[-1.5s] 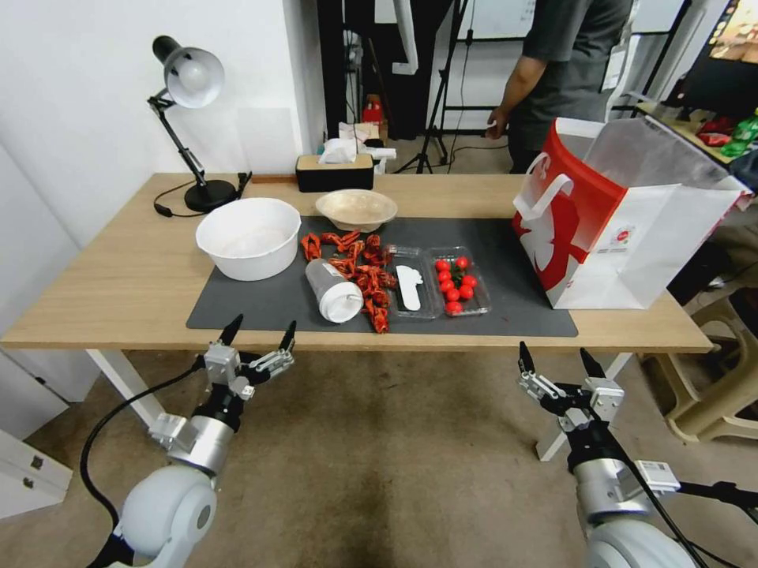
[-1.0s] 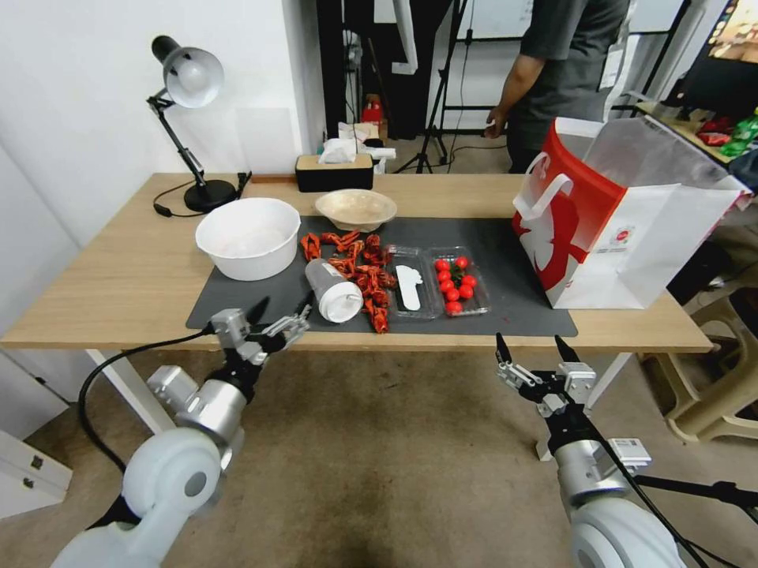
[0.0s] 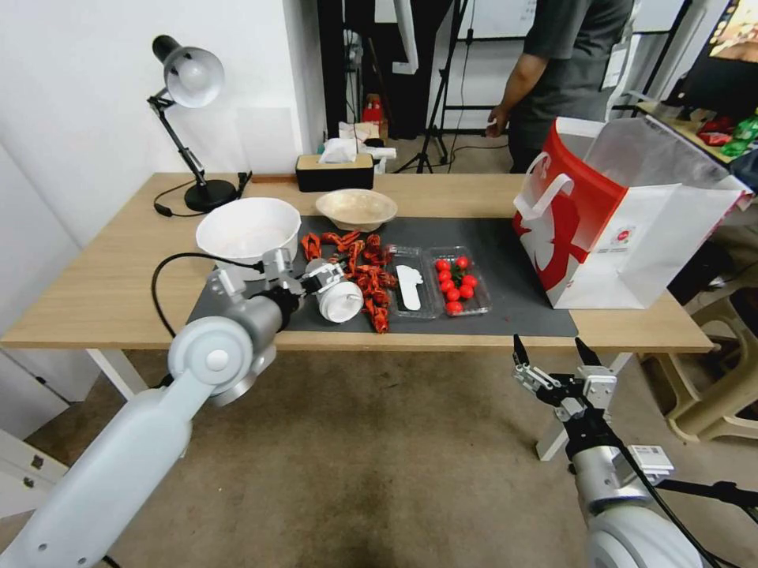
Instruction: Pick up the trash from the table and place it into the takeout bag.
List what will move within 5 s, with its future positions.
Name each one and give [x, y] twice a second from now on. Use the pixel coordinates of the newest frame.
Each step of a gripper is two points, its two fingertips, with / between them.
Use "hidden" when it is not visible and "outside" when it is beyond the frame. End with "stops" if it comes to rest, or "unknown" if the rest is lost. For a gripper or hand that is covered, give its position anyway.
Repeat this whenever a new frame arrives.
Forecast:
clear plastic cup with white lid: [333, 290] [335, 289] [337, 288] [334, 285] [330, 280] [326, 276] [327, 256] [390, 187] [503, 136] [608, 104] [638, 120]
robot's left gripper: [312, 275]/[351, 260] [318, 287]/[361, 277] [322, 295]/[364, 285] [321, 296]/[364, 286] [316, 297]/[359, 287] [319, 296]/[351, 288] [321, 276]/[353, 270] [381, 211]/[414, 212] [486, 151]/[524, 153] [607, 130]/[648, 148] [609, 143]/[643, 169]
robot's right gripper: [578, 338]/[518, 334] [581, 340]/[520, 337] [582, 341]/[521, 338] [584, 342]/[523, 338] [584, 342]/[523, 338] [584, 342]/[523, 338] [582, 342]/[521, 338] [585, 343]/[523, 339] [593, 345]/[528, 340] [601, 347]/[535, 340] [604, 350]/[539, 343]

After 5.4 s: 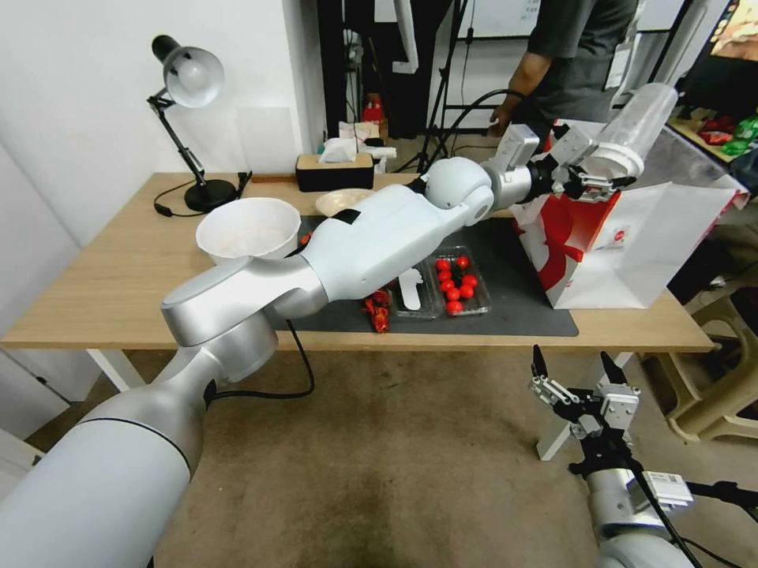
robot's left gripper: [604, 150]/[635, 178] [600, 136]/[644, 174] [545, 123]/[592, 153] [423, 163]/[465, 188] [335, 225]/[378, 249] [268, 273]/[317, 289] [232, 325]/[284, 333] [229, 330]/[281, 338] [266, 283]/[313, 288] [324, 238]/[362, 230] [362, 220]/[401, 205]
robot's right gripper: [603, 352]/[538, 345] [604, 352]/[538, 345] [601, 351]/[535, 345] [590, 350]/[526, 345] [586, 350]/[522, 346] [584, 349]/[519, 346] [573, 350]/[510, 350] [573, 348]/[510, 348] [572, 348]/[509, 349] [581, 351]/[516, 351] [599, 355]/[531, 352]

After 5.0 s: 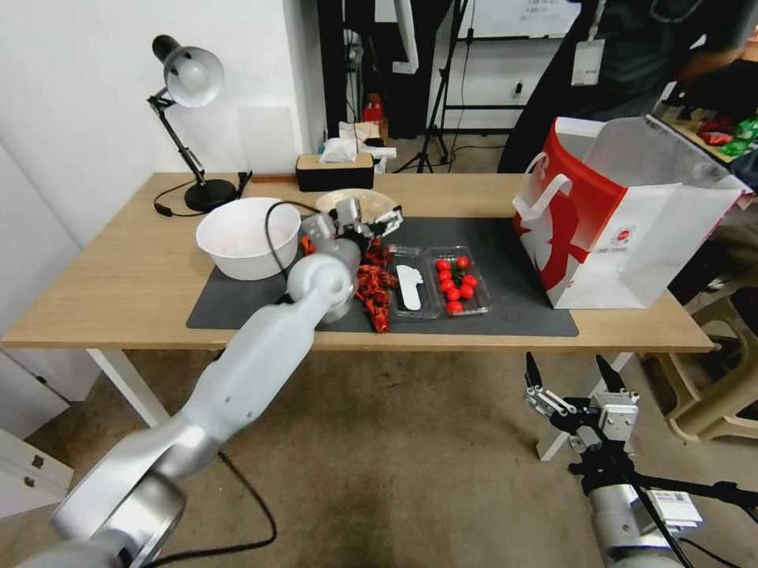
beige paper bowl: [356, 209] [356, 209] [356, 209] [357, 209] [361, 207] [397, 176] [453, 126] [549, 78] [615, 83] [646, 124] hidden
robot's left gripper: [362, 220]/[401, 205] [362, 231]/[395, 208] [366, 229]/[396, 202] [354, 228]/[383, 201] [358, 220]/[377, 201] [366, 211]/[369, 208] [413, 144]/[413, 144] [530, 71]/[530, 71] [603, 87]/[603, 87] [607, 118]/[607, 118] [591, 118]/[614, 130]
robot's right gripper: [599, 355]/[531, 352] [608, 354]/[539, 350] [606, 355]/[537, 351] [603, 359]/[535, 355] [602, 359]/[534, 356] [601, 361]/[532, 357] [600, 361]/[530, 357] [605, 366]/[534, 361] stops

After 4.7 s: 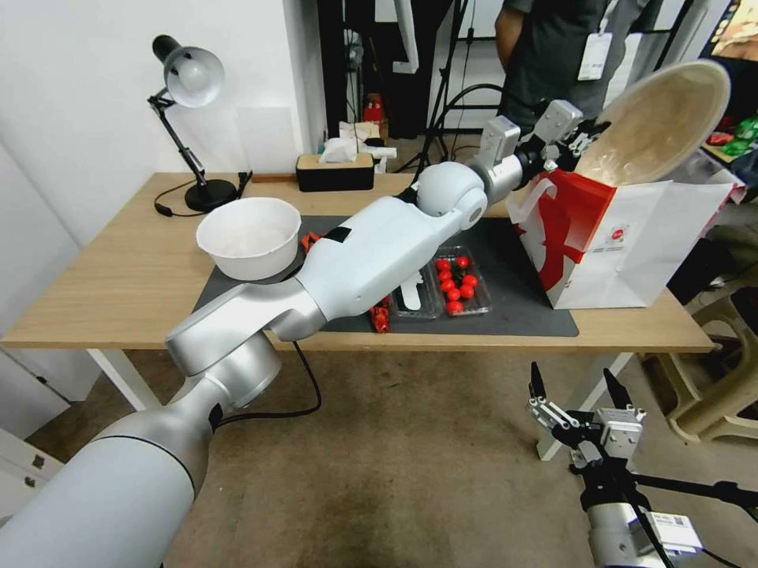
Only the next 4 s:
robot's left gripper: [609, 118]/[615, 122] [580, 114]/[615, 132] [485, 126]/[537, 145] [370, 169]/[416, 186] [287, 243]/[337, 260] [256, 307]/[310, 316] [259, 339]/[313, 342] [264, 361]/[317, 363] [256, 364]/[310, 363]
robot's right gripper: [606, 368]/[536, 362] [605, 369]/[535, 362] [601, 370]/[532, 363] [600, 367]/[529, 362] [594, 369]/[524, 365] [593, 365]/[523, 361] [587, 370]/[518, 366] [584, 372]/[516, 368] [585, 364]/[517, 360]

